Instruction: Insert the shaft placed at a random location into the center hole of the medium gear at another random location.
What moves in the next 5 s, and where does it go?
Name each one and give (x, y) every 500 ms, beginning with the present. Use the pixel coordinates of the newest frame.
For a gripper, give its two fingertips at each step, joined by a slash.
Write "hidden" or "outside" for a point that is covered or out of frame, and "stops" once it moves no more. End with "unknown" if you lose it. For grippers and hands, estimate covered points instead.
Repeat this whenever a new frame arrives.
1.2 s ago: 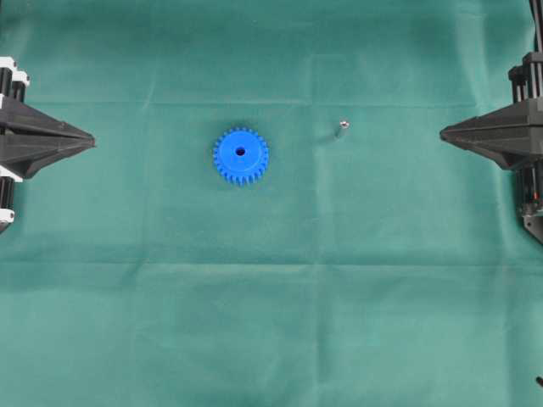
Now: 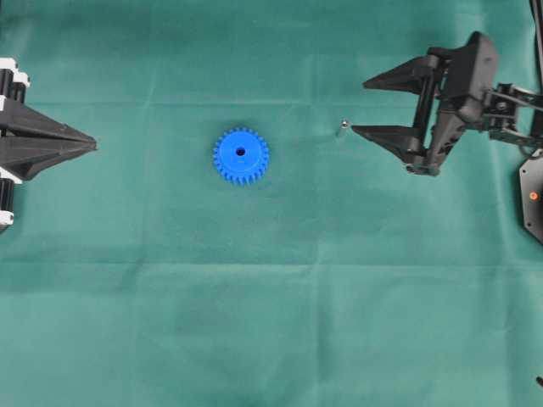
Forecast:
small metal shaft: (342, 129) (342, 129) (341, 128) (340, 126) (339, 119) (328, 116) (282, 129) (240, 139) (234, 141) (238, 149) (240, 150)
robot's right gripper: (348, 131)/(361, 81) (332, 142)/(344, 97) (335, 131)/(340, 111) (335, 126)/(337, 119) (332, 109)/(334, 101) (327, 111)/(328, 104) (265, 130)/(266, 122) (228, 135)/(229, 127) (225, 138)/(226, 130) (230, 147)/(231, 139) (231, 149)/(232, 142)

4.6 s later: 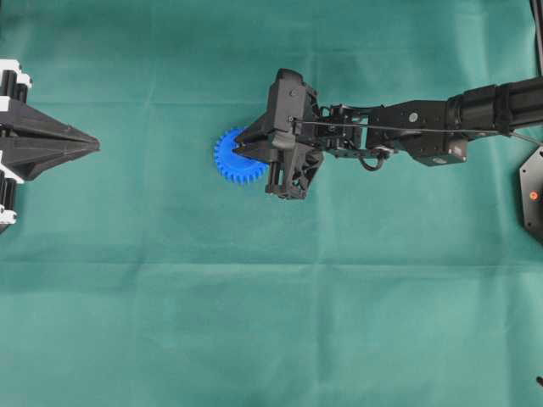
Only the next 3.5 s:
robot's right gripper: (231, 148)/(232, 140) (231, 150)/(232, 142) (231, 151)/(232, 144) (225, 172)/(231, 124) (224, 159)/(229, 114) (235, 152)/(241, 104) (283, 157)/(288, 108) (327, 159)/(332, 109)

